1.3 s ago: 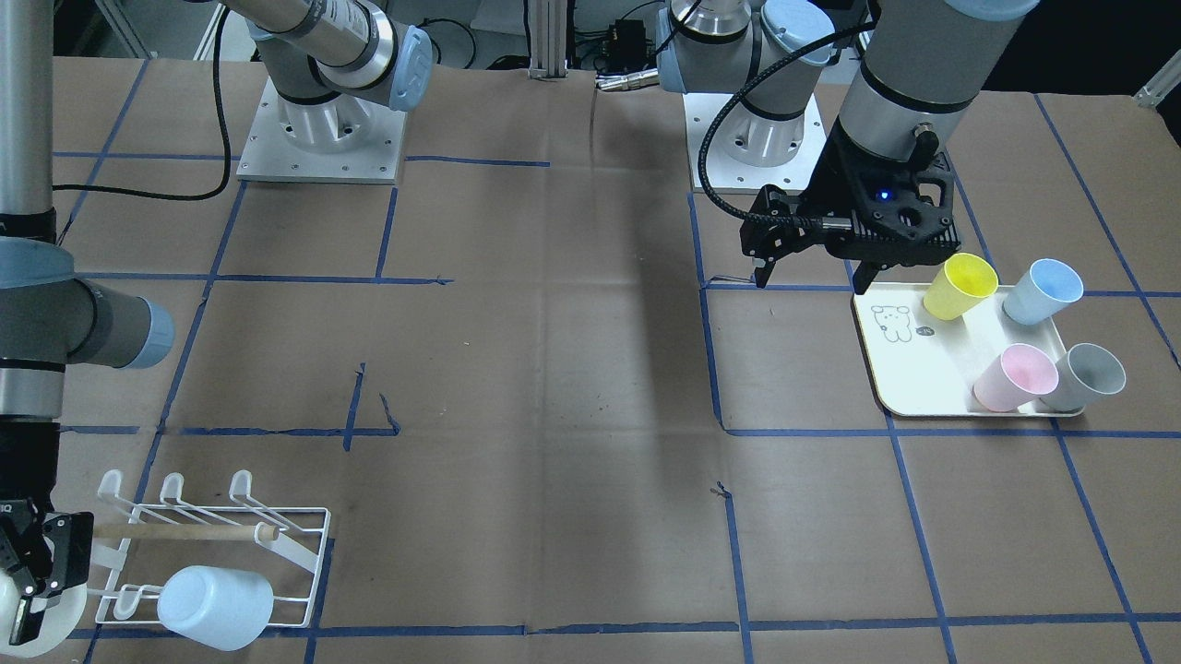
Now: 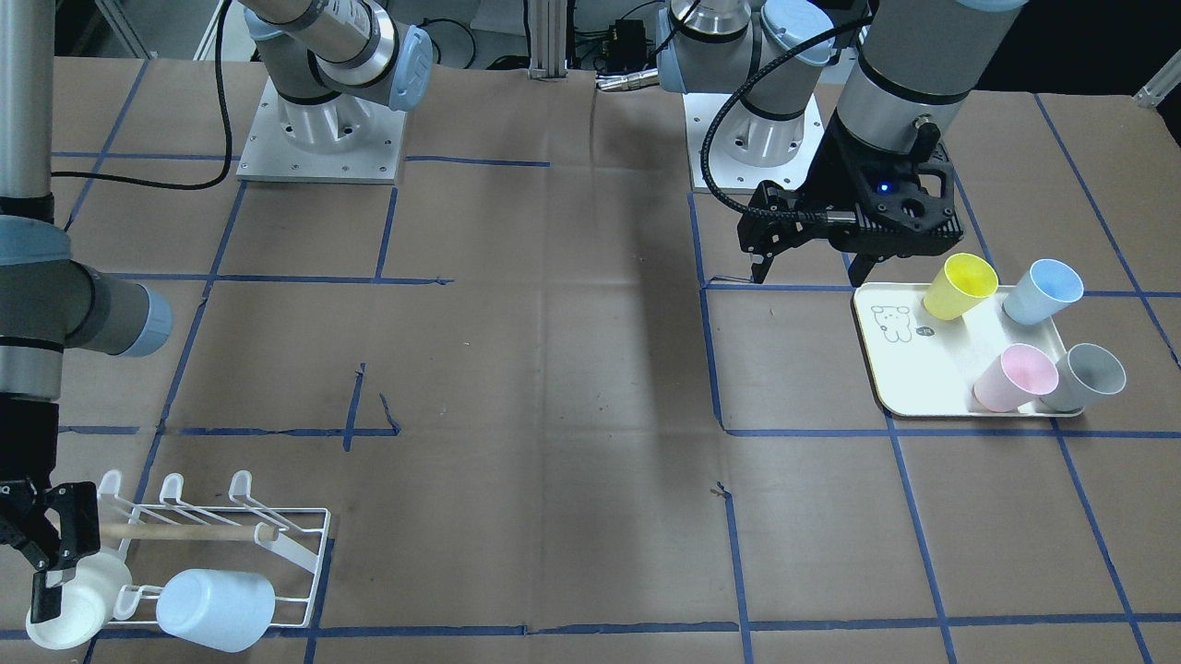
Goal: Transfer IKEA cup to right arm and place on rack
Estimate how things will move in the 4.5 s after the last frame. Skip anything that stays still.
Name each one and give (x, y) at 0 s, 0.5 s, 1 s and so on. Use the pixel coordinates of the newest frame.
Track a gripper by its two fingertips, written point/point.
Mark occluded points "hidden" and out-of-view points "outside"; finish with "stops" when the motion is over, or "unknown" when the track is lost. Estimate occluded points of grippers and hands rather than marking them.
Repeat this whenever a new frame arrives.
robot's right gripper: (42, 618)/outside (102, 552)/outside (225, 468)/(124, 498) (330, 367)/(243, 377) (331, 245)/(246, 241) (334, 181)/(248, 175) (327, 175)/(240, 166) (326, 193)/(239, 183) (325, 204)/(238, 193) (325, 205)/(238, 194)

